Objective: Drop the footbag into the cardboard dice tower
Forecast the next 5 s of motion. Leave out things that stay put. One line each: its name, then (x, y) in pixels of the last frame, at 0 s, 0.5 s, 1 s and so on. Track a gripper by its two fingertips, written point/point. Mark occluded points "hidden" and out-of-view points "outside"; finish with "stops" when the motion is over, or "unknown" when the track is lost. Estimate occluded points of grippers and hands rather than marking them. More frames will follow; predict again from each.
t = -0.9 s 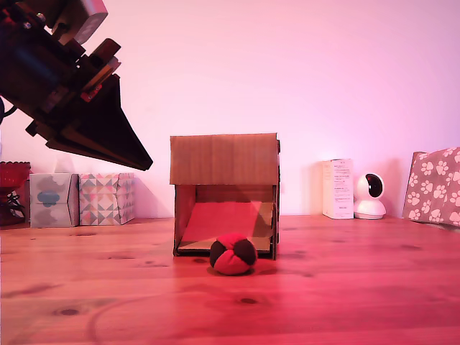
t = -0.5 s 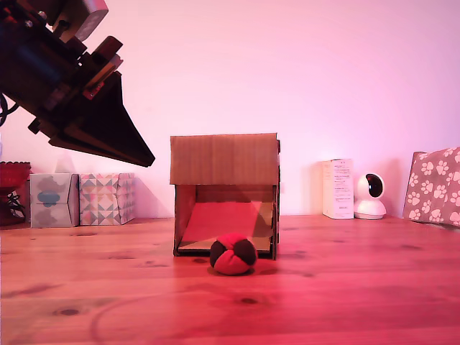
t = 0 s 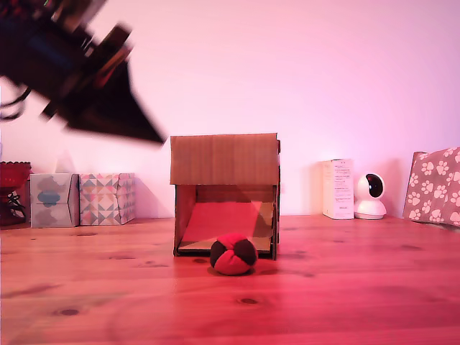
red and black footbag: (233, 254) (233, 254) (233, 254) (233, 254) (233, 254) (228, 253) (215, 206) (205, 128) (204, 61) (223, 43) (230, 99)
black robot gripper: (161, 144)/(166, 139) (214, 149)/(218, 143) (209, 183)/(220, 178) (201, 209)/(236, 205) (210, 240)/(255, 239) (225, 254)/(250, 248) (226, 209)/(230, 201) (216, 130)/(218, 121) (213, 62)/(215, 52) (231, 42)/(234, 34) (236, 100)/(239, 91)

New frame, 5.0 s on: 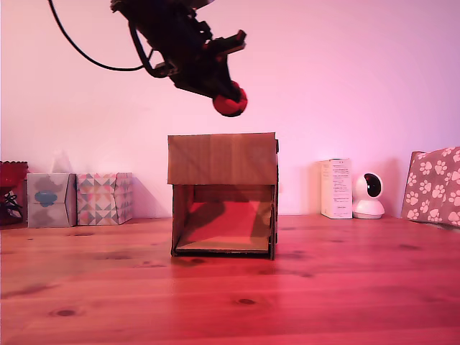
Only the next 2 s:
red and black footbag: (230, 99) (229, 103) (233, 226) (234, 250) (234, 250)
black robot gripper: (236, 100)/(239, 91) (216, 100)/(241, 103) (210, 74)/(223, 70) (201, 108)/(206, 102) (180, 133)/(184, 127)

